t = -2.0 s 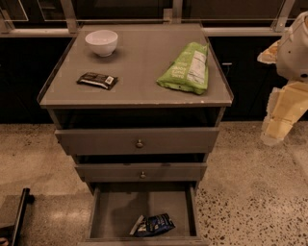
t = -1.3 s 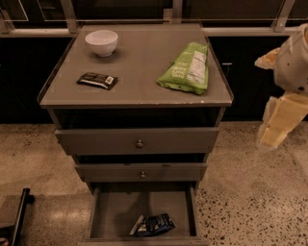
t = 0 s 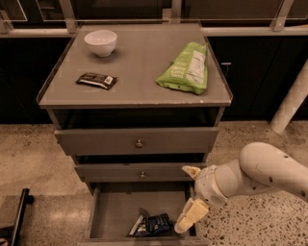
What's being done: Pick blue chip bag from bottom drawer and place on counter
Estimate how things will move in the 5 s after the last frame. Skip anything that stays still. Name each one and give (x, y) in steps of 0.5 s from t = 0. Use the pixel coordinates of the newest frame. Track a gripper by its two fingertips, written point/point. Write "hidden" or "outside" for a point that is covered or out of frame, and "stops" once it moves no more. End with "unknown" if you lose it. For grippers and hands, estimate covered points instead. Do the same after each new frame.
robot gripper: (182, 168)/(177, 231) (186, 173)/(180, 234) (201, 181)/(193, 234) (205, 184)/(200, 230) (203, 186)/(199, 228) (199, 187)/(193, 229) (191, 182)/(183, 221) (191, 183)/(182, 222) (188, 184)/(178, 222) (173, 191)/(166, 227) (161, 197)/(155, 232)

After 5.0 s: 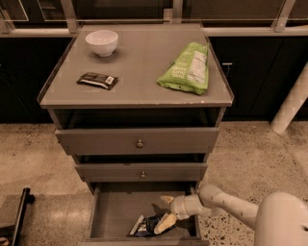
blue chip bag: (153, 226) (153, 226) (153, 226) (153, 226) (153, 226) (152, 226) (152, 224) (153, 225) (154, 225) (154, 223) (158, 217)
robot gripper: (161, 197)/(155, 232) (162, 197)/(156, 231) (164, 197)/(156, 230) (162, 199)/(154, 230) (159, 202)/(152, 232) (157, 206)/(151, 232) (153, 212)/(149, 227) (152, 214)/(150, 224) (152, 215)/(150, 223) (152, 213)/(150, 221) (154, 208)/(154, 214)

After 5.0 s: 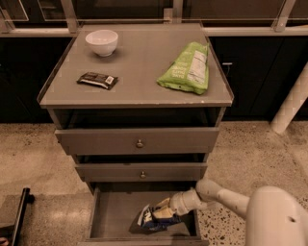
blue chip bag: (158, 217) (165, 206) (167, 203) (167, 202) (162, 199) (159, 190) (160, 172) (170, 168) (172, 153) (169, 122) (164, 93)
robot gripper: (154, 208)/(154, 214) (163, 196)/(161, 203) (163, 193)/(162, 201) (163, 192)/(161, 200) (158, 189)/(157, 197) (154, 179)/(153, 188) (154, 160)/(154, 168) (165, 158)/(163, 167) (166, 143)/(164, 153) (160, 112)/(160, 124) (154, 80)/(154, 93)

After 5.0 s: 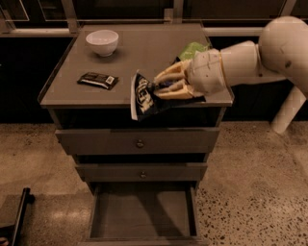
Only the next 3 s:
blue chip bag: (164, 93) (152, 76) (146, 65) (146, 68) (145, 69) (146, 71) (147, 74)
robot gripper: (154, 80)/(154, 93) (143, 62)/(143, 75) (137, 51)/(137, 63) (137, 55)/(137, 66) (136, 56)/(136, 67) (137, 58)/(136, 69) (135, 51)/(138, 79)

